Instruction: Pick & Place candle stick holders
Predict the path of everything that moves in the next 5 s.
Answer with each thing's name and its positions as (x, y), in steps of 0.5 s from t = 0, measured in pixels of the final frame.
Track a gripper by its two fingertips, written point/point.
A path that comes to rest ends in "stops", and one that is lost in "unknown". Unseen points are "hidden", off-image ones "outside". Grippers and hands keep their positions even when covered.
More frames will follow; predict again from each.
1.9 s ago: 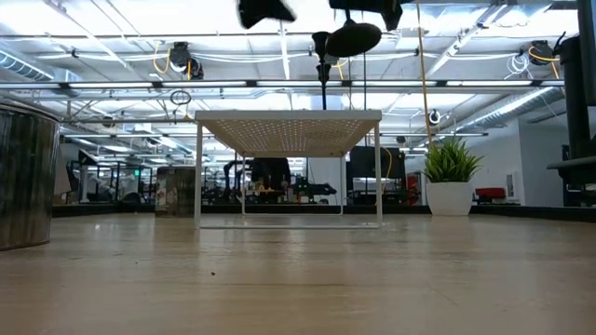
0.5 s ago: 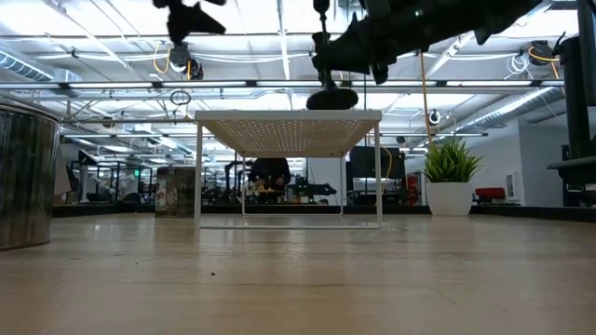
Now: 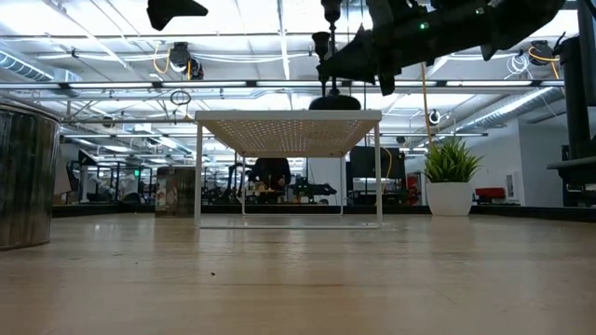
robot's left gripper: (208, 11)/outside (209, 13)/outside (209, 13)/outside (209, 13)/outside (208, 13)/outside (208, 14)/outside (206, 17)/outside (207, 20)/outside (208, 22)/outside outside (154, 4)/outside
robot's right gripper: (322, 69)/(323, 69) (320, 77)/(321, 77) (317, 80)/(317, 81) (320, 76)/(324, 82) (336, 59)/(340, 72) (367, 48)/(369, 62) (403, 35)/(403, 50) (429, 4)/(429, 5) outside outside outside

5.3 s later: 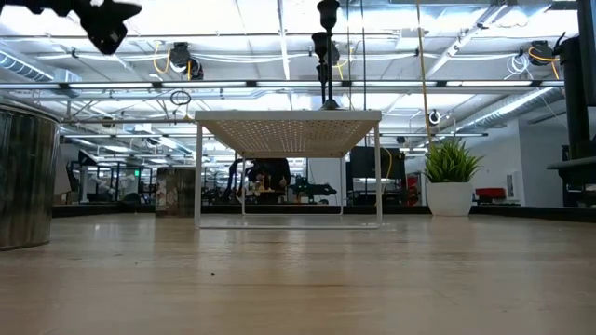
robot's left gripper: (141, 9)/outside (133, 18)/outside (133, 20)/outside (128, 14)/outside (123, 9)/outside (123, 8)/outside (121, 7)/outside stops

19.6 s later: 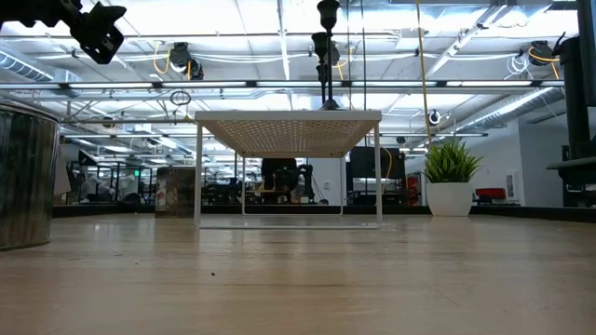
shiny cylindrical candle holder: hidden hidden hidden (492, 64) (424, 34) (356, 4) (354, 0) (371, 0) (383, 0) (390, 0) hidden
robot's left gripper: (123, 10)/outside (122, 11)/outside (122, 11)/outside (131, 18)/outside outside outside outside outside outside outside outside
robot's right gripper: outside outside outside (428, 42)/(443, 114) outside/(358, 34) outside/(353, 21) outside/(351, 13) outside outside/(379, 4) outside outside

